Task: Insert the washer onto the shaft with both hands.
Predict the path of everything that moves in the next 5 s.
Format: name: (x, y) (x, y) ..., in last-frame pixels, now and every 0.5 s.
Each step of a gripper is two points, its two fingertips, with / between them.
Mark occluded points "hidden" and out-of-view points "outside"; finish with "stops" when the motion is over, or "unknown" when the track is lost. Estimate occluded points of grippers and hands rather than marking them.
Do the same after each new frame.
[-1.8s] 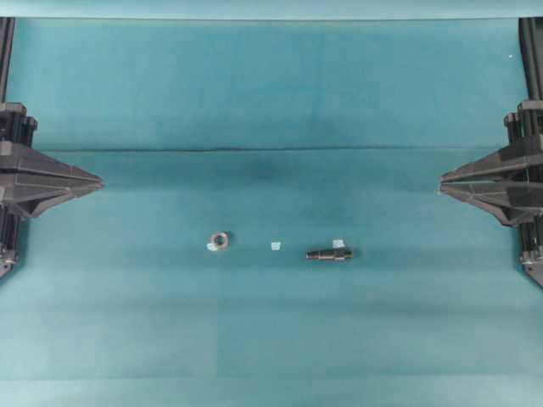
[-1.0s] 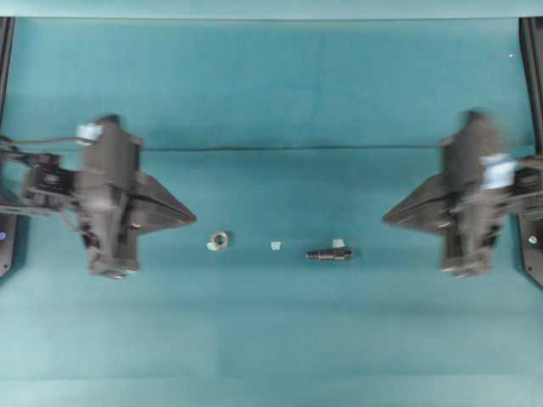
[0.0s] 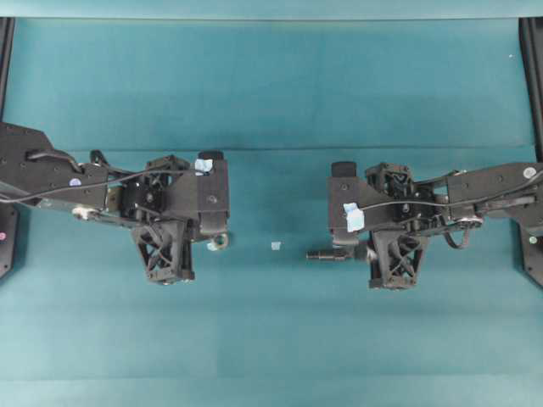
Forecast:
metal washer: (219, 241) (219, 241) (219, 241) (219, 241) hidden hidden hidden hidden (240, 236) (255, 243) (269, 248)
dark metal shaft: (330, 254) (330, 254) (330, 254) hidden hidden hidden hidden (319, 249) (323, 252) (322, 259) (318, 263)
robot's left gripper: (216, 231)/(216, 235) (219, 214)/(222, 262) (225, 219)/(227, 266) (227, 219)/(230, 265) (227, 221)/(229, 262) (227, 233)/(228, 252) (227, 234)/(228, 253) (236, 230)/(237, 249) (243, 221)/(244, 242) (258, 223)/(259, 244) (275, 237)/(275, 257)
robot's right gripper: (348, 245)/(348, 233) (344, 272)/(342, 219) (339, 280)/(336, 228) (338, 281)/(335, 230) (337, 270)/(335, 239) (336, 254)/(336, 248) (335, 253)/(334, 248) (323, 249)/(323, 244) (330, 254)/(330, 249) (335, 263)/(335, 258) (325, 267)/(325, 262)

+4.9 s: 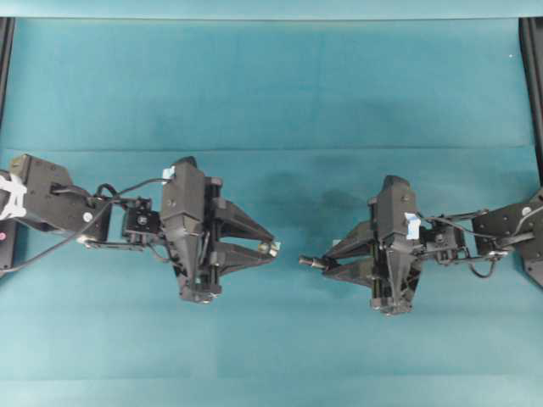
metal washer: (267, 248) (276, 251) (282, 254) (286, 255) (291, 256) (293, 256) (297, 257) stops
dark metal shaft: (321, 264) (309, 263) (303, 262) stops
robot's left gripper: (271, 236)/(271, 257) (282, 240)/(283, 261) (288, 242)/(289, 263) (289, 244)/(290, 264) (295, 245)/(295, 266) (296, 246)/(296, 266) (303, 247)/(303, 267) (305, 247)/(306, 267) (306, 232)/(309, 273) (297, 225)/(299, 270) (244, 221)/(245, 267)
robot's right gripper: (327, 267)/(327, 262) (319, 267)/(319, 262) (312, 266)/(312, 261) (310, 265)/(310, 260) (307, 266)/(307, 260) stops

